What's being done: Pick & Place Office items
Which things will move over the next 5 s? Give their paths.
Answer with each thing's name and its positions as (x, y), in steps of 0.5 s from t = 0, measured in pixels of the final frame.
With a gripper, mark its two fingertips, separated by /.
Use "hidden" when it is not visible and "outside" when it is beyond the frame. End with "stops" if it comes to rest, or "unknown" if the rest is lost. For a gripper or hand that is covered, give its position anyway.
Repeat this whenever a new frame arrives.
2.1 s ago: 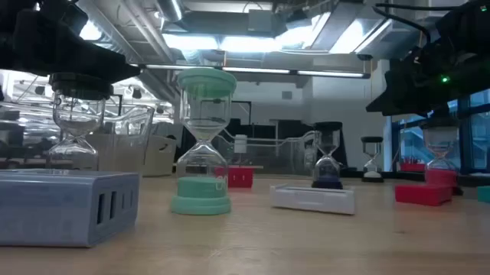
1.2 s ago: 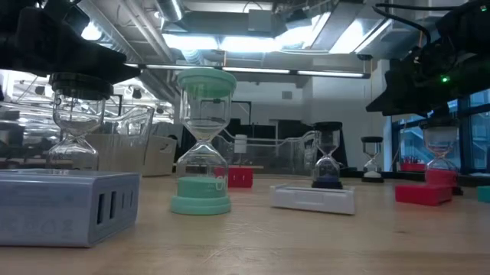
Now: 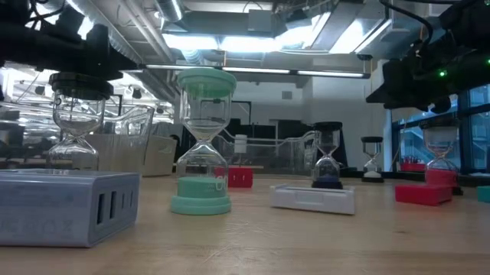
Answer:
black hourglass with white sand: (372, 160) (372, 160) (372, 160) (372, 160) (372, 160) (372, 160) (371, 160) (357, 143) (324, 100) (297, 110) (281, 131)
robot's left gripper: (123, 74)/(137, 66) (118, 70)/(133, 57) (108, 74)/(126, 62) (100, 77)/(120, 66) stops
robot's right gripper: (366, 99)/(384, 105) (358, 73)/(375, 85) (363, 92)/(384, 100) (352, 120)/(375, 128) (356, 142)/(381, 143) (355, 148)/(378, 148) (360, 148)/(374, 148) (353, 139)/(366, 140) (318, 83)/(330, 87) (285, 105)/(296, 107) (271, 130)/(282, 129)

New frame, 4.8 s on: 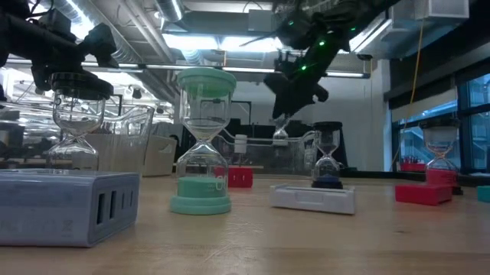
black hourglass with white sand: (282, 125) (280, 140) (279, 151) (279, 153) stops
robot's left gripper: (99, 77)/(119, 66) (99, 77)/(119, 66) (99, 77)/(119, 66) (99, 77)/(119, 66) (99, 77)/(119, 66) (107, 73)/(126, 63) (161, 60)/(172, 48) (229, 74)/(244, 70) (195, 71)/(183, 31) (131, 76)/(79, 37) (118, 105)/(63, 80)
robot's right gripper: (274, 119)/(285, 119) (271, 136)/(283, 134) (270, 137)/(282, 136) (269, 136)/(281, 135) (267, 135)/(282, 134) (277, 116)/(290, 113) (301, 77)/(314, 74) (320, 80)/(330, 73) stops

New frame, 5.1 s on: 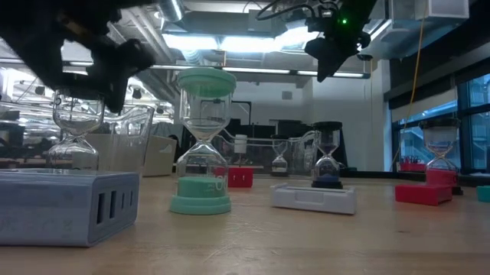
black hourglass with light blue sand: (76, 137) (76, 137) (105, 118) (174, 63) (219, 55) (222, 121) (224, 147) (224, 149) (224, 153) stops
robot's left gripper: (115, 116)/(58, 95) (115, 126)/(56, 111) (104, 125)/(61, 114) (210, 49)/(200, 49) (233, 61)/(239, 64) (227, 129)/(233, 130) (230, 140)/(236, 143) (229, 141)/(234, 143) (226, 139)/(233, 143) (234, 120)/(241, 123) (237, 114)/(223, 113)
robot's right gripper: (319, 81)/(330, 75) (317, 80)/(328, 74) (317, 80)/(328, 74) (318, 80)/(328, 74) (317, 84)/(326, 79) (319, 89)/(329, 84) (322, 91)/(331, 86) (322, 91)/(331, 87) (322, 91)/(331, 87) (322, 91)/(331, 87) (325, 93)/(334, 88)

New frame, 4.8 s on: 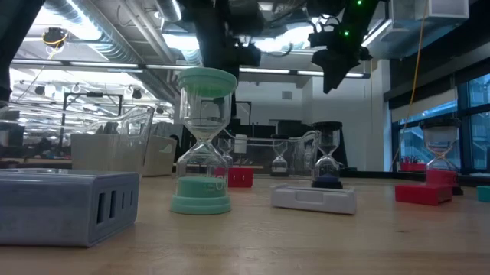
red USB charger: (234, 177) (234, 177) (234, 177) (234, 177) (234, 177) (234, 177) (234, 177) (235, 174) (237, 149) hidden hidden
robot's left gripper: (234, 116)/(233, 114) (238, 117)/(215, 121) (236, 119)/(210, 118) (222, 138)/(194, 137) (260, 138)/(234, 144) (258, 152)/(219, 164) (252, 180)/(214, 190) (245, 178)/(220, 184) (239, 155)/(222, 159) (212, 95)/(205, 93) (146, 106)/(154, 108)

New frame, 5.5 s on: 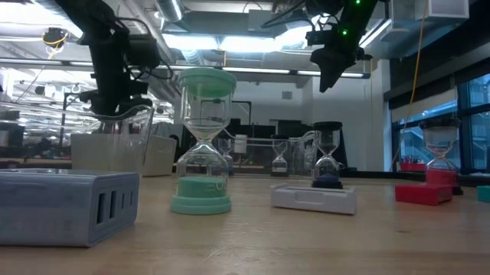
flat red box: (423, 194) (423, 194) (423, 194) (423, 194) (423, 194) (423, 194) (423, 194) (423, 194) (403, 169) (369, 128) (336, 86)
robot's left gripper: (114, 135)/(127, 138) (108, 157)/(120, 161) (107, 157)/(120, 163) (126, 141)/(139, 144) (157, 117)/(167, 118) (180, 105)/(187, 105) (181, 74)/(190, 70) (198, 55)/(206, 47) (197, 54)/(206, 47) (197, 54)/(205, 47) (202, 50)/(210, 42)
robot's right gripper: (321, 91)/(329, 87) (321, 91)/(329, 87) (321, 91)/(329, 87) (321, 91)/(329, 87) (327, 95)/(332, 94) (335, 89)/(334, 91) (374, 109)/(358, 112) (402, 139)/(370, 143) (446, 188)/(395, 188) (436, 202)/(398, 198) (357, 135)/(342, 131)

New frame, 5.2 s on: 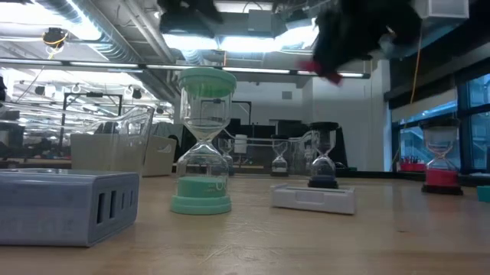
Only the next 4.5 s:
flat red box: (322, 70) (294, 26) (279, 5) (273, 2) (271, 2) (268, 5) (264, 9) (250, 32) (166, 36) (86, 91)
robot's left gripper: (216, 35)/(224, 22) (247, 6)/outside (258, 6)/outside outside outside outside outside (251, 27)/(253, 22) (176, 30)/(177, 22) (76, 84)/(77, 80)
robot's right gripper: (315, 73)/(308, 70) (283, 22)/(285, 16) (273, 5)/outside (266, 6)/(270, 1) (263, 2)/outside (264, 4)/outside (267, 9)/outside (291, 31)/(297, 13) (332, 29)/(328, 40) (329, 33)/(327, 42)

